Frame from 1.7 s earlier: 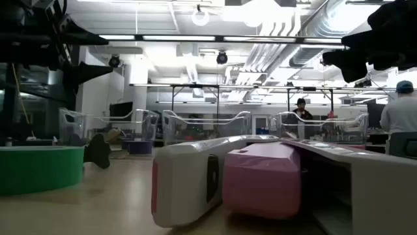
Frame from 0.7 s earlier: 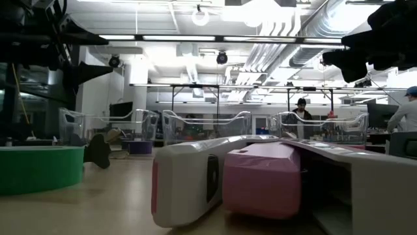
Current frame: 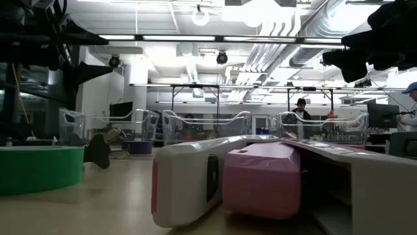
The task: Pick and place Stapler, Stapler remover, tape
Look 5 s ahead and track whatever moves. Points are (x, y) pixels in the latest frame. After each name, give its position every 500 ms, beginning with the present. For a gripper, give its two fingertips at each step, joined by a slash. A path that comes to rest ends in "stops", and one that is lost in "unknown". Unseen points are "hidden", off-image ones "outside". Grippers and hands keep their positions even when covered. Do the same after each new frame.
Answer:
robot's right gripper: (341, 44)/(323, 58) (341, 44)/(323, 58) (341, 44)/(323, 58) (339, 45)/(322, 58) (338, 45)/(322, 59) (338, 43)/(322, 60) (328, 44)/(321, 63) (330, 51)/(332, 67) (336, 73)/(346, 87) (350, 108)/(362, 112) (353, 131)/(365, 128)

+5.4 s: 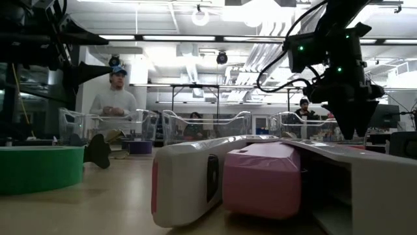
red tape roll: (349, 153) (349, 153) (350, 152) (353, 150) (336, 125) (312, 91) (309, 91) (303, 111) (299, 127) (298, 129) (298, 133)
robot's right gripper: (353, 140)/(364, 136) (353, 156)/(365, 153) (356, 157)/(366, 154) (359, 155)/(363, 155) (345, 130)/(347, 130) (315, 95)/(317, 96) (311, 94)/(313, 94) (308, 114)/(310, 114) (304, 130)/(308, 130) (305, 131)/(308, 131) (305, 135)/(309, 135)

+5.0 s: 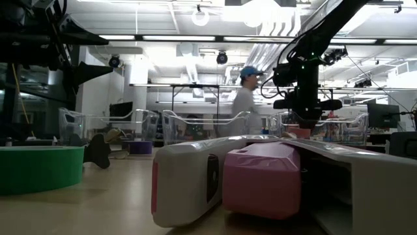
red tape roll: (298, 133) (305, 138) (306, 141) hidden hidden hidden hidden hidden hidden hidden hidden
robot's right gripper: (305, 135)/(309, 135) (314, 138)/(318, 138) (310, 143)/(315, 143) (302, 132)/(315, 133) (306, 98)/(319, 101) (325, 93)/(340, 94) (348, 126)/(366, 125) (378, 140)/(399, 137) (379, 146)/(401, 142) (385, 151)/(407, 146) (379, 158)/(395, 155)

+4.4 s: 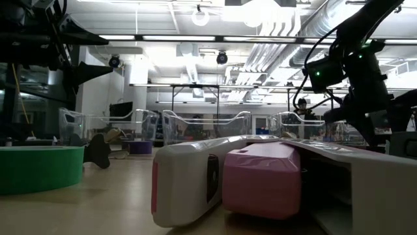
small grey staple remover: hidden hidden hidden (343, 138) (296, 105) (252, 97) (229, 115) (228, 129) (231, 132) (226, 132) (217, 134)
robot's right gripper: (383, 150)/(405, 145) (380, 158)/(398, 154) (380, 157)/(383, 157) (341, 141)/(344, 141) (287, 104)/(289, 105) (244, 96)/(245, 97) (223, 115)/(223, 115) (227, 135)/(228, 135) (233, 138)/(234, 138) (213, 124)/(216, 124) (207, 131)/(209, 132)

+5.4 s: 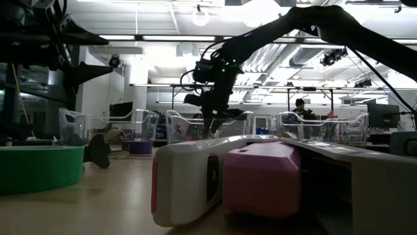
robot's right gripper: (207, 134)/(210, 135) (204, 134)/(211, 136) (210, 110)/(216, 113) (231, 89)/(236, 91) (258, 80)/(265, 84) (314, 100)/(315, 108) (319, 130)/(311, 139) (306, 142)/(297, 146) (299, 153)/(293, 156) (297, 155)/(295, 157) (291, 148)/(291, 149)

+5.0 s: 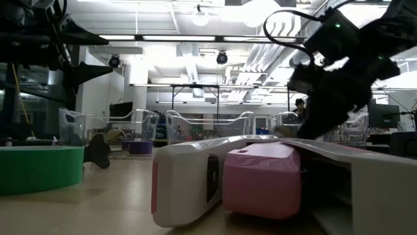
dark claw staple remover: (287, 134) (236, 87) (227, 86) (225, 107) (228, 121) (231, 130) hidden hidden hidden hidden hidden
robot's right gripper: (291, 148)/(291, 149) (242, 93)/(242, 94) (230, 91)/(231, 91) (224, 114)/(225, 114) (232, 123)/(234, 124) (235, 124)/(237, 125) (232, 114)/(236, 116) (226, 103)/(237, 109) (223, 90)/(233, 98) (229, 88)/(237, 96) (247, 89)/(243, 99)

